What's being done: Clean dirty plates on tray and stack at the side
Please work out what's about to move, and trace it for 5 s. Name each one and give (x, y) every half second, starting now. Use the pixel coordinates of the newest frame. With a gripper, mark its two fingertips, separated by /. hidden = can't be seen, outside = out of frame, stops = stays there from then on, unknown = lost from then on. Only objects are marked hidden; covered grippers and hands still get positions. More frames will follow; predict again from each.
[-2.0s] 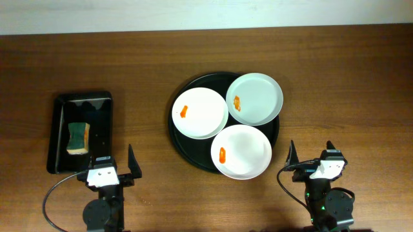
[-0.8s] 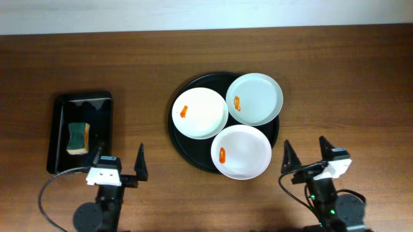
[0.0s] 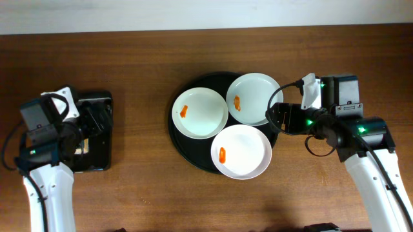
green and yellow sponge: (78, 139) (78, 139) (82, 138) (101, 131) (160, 102) (198, 106) (195, 107) (188, 113) (184, 115) stops
robot's left gripper: (80, 122)/(109, 109) (62, 134)/(86, 126) (78, 141)/(85, 139) (100, 138)/(100, 138) (182, 91)/(182, 91) (198, 107)/(198, 107) (196, 106)/(196, 106) (191, 115)/(191, 115) (178, 112)/(178, 112) stops
robot's right gripper: (268, 114)/(297, 115) (268, 114)/(297, 115) (268, 114)/(297, 115) (268, 114)/(297, 115) (253, 116)/(278, 117) (224, 115)/(231, 116) (225, 116)/(227, 117) (226, 116)/(227, 116) (227, 119)/(227, 119) (222, 112)/(236, 113) (222, 117)/(223, 117)

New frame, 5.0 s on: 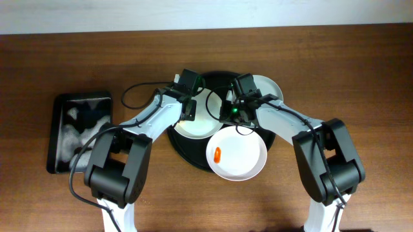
green and yellow sponge: (185, 114) (186, 107) (178, 108) (177, 108) (177, 108) (177, 108) (177, 108) (177, 108) (184, 109) (146, 109) (101, 133)
cream white plate: (198, 113) (211, 110) (230, 104) (229, 98) (228, 97) (230, 97) (240, 105) (326, 95) (335, 101) (338, 103) (338, 103)
pinkish white plate: (236, 153) (242, 155) (246, 154) stops
robot's left gripper: (178, 111)/(178, 111) (179, 105)/(179, 105) (174, 105)/(174, 105) (176, 106)/(176, 106) (176, 106)/(176, 106) (177, 106)/(177, 106) (177, 105)/(177, 105) (177, 105)/(177, 105) (178, 105)/(178, 105) (97, 110)/(97, 110) (96, 126)/(101, 125)
robot's right gripper: (222, 117)/(223, 117) (239, 111)/(239, 111) (259, 97)/(259, 97) (252, 89)/(252, 89) (248, 90)/(248, 90) (250, 92)/(250, 92) (267, 93)/(267, 93) (353, 109)/(353, 109) (359, 107)/(368, 117) (283, 98)/(298, 101) (283, 98)/(297, 101)

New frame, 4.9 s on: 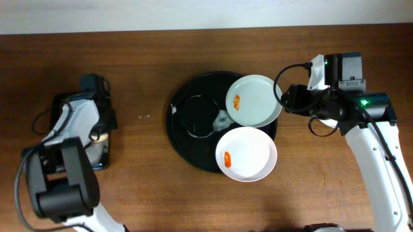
green and yellow sponge: (101, 131) (103, 140) (105, 136) (105, 126) (194, 91) (222, 89) (229, 96) (235, 104) (228, 108) (221, 105) (205, 94)
pale grey-blue plate: (254, 101) (254, 101) (254, 101) (254, 101) (254, 101) (252, 101) (250, 102) (248, 102) (246, 104) (249, 107) (251, 104)
pinkish white plate: (246, 154) (246, 154) (246, 154) (246, 154) (246, 154) (244, 155) (243, 155) (241, 156) (238, 157) (232, 159) (231, 159)
robot's left gripper: (100, 131)/(101, 131) (97, 135)/(105, 133) (98, 123)/(98, 123) (100, 118)/(100, 118) (194, 77)/(194, 77) (244, 99)/(244, 99) (248, 101)/(248, 101) (236, 103)/(236, 103) (227, 96)/(227, 96) (213, 93)/(213, 93) (211, 87)/(211, 87)
robot's right gripper: (283, 98)/(297, 101) (283, 98)/(297, 101) (283, 98)/(297, 101) (284, 98)/(300, 101) (280, 96)/(296, 100) (282, 101)/(295, 104) (277, 101)/(278, 101) (273, 107)/(274, 107) (272, 109)/(272, 109) (275, 110)/(275, 110) (279, 97)/(279, 97)

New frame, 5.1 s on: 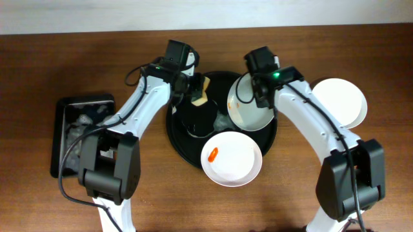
green and yellow sponge: (201, 92) (215, 98) (230, 105) (223, 106) (197, 105) (197, 105) (197, 105) (197, 105) (159, 106) (97, 117) (104, 132)
black rectangular soap tray: (83, 136) (83, 136) (83, 136) (83, 136) (83, 136) (83, 136) (83, 136) (83, 136) (83, 136) (86, 134) (97, 133)
pale grey-blue plate: (252, 102) (246, 102) (240, 102) (239, 103) (263, 99) (259, 90) (274, 86) (315, 94) (338, 102) stops
robot's left gripper: (200, 88)/(200, 88) (202, 84)/(202, 84) (230, 101)/(230, 101) (218, 102)/(218, 102) (195, 98)/(195, 98) (195, 98)/(195, 98) (195, 98)/(195, 98) (196, 98)/(196, 98) (200, 105)/(200, 105) (88, 129)/(88, 129) (116, 127)/(116, 127)
robot's right gripper: (277, 93)/(277, 93) (271, 93)/(272, 93) (267, 101)/(267, 101) (269, 101)/(269, 102) (286, 82)/(286, 82) (274, 76)/(275, 76) (283, 77)/(283, 77) (384, 100)/(384, 100) (354, 83)/(365, 91) (312, 76)/(325, 80) (312, 77)/(325, 81)

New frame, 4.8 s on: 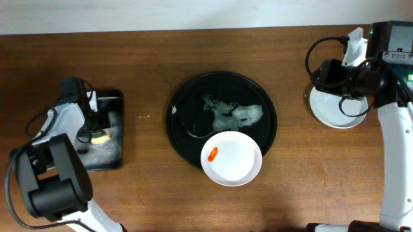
green and yellow sponge: (100, 132) (109, 131) (108, 125) (107, 119) (129, 109) (189, 114) (214, 121) (206, 120) (198, 119) (191, 117) (187, 115)
black rectangular soap tray: (92, 131) (105, 136) stops
pinkish white plate: (231, 159) (231, 159) (232, 159) (232, 159) (228, 138) (228, 126) (225, 126) (220, 126) (215, 125) (235, 116) (252, 105)
robot's left gripper: (99, 129)/(99, 129) (108, 131)/(108, 131) (113, 120)/(113, 120) (105, 109)/(105, 109) (109, 108)/(109, 108) (208, 104)/(208, 104) (218, 122)/(218, 122) (208, 125)/(208, 125) (197, 115)/(197, 115) (184, 108)/(184, 108) (186, 107)/(186, 107)
robot's right gripper: (312, 77)/(325, 81) (312, 77)/(325, 81) (296, 94)/(310, 98) (255, 173)/(265, 175) (256, 125)/(256, 125) (256, 131)/(256, 131) (256, 130)/(256, 130) (257, 131)/(257, 131) (237, 129)/(246, 129) (253, 129)/(253, 129) (279, 100)/(279, 100)

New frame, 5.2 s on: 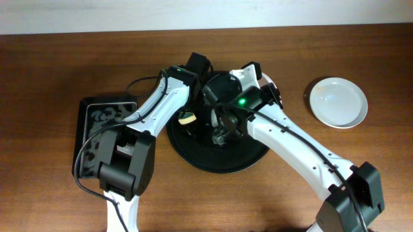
green and yellow sponge: (187, 115) (187, 115) (188, 116) (188, 116) (179, 110) (130, 127) (101, 137) hidden hidden hidden hidden
pinkish white plate: (257, 99) (260, 97) (262, 110) (316, 104) (338, 102) stops
robot's left gripper: (186, 107)/(186, 107) (186, 107)/(186, 107) (188, 108)/(188, 108) (188, 109)/(188, 109) (191, 111)/(191, 111) (96, 123)/(96, 123) (107, 97)/(138, 96) (155, 97)/(187, 106) (155, 97)/(186, 105) (155, 97)/(186, 106) (79, 96)/(124, 95)
robot's right gripper: (277, 92)/(278, 92) (279, 90)/(279, 90) (290, 102)/(290, 102) (375, 110)/(375, 110) (361, 85)/(371, 95) (328, 81)/(342, 88) (288, 93)/(302, 93) (240, 117)/(271, 111) (294, 149)/(333, 140) (284, 146)/(318, 138) (284, 146)/(318, 138)

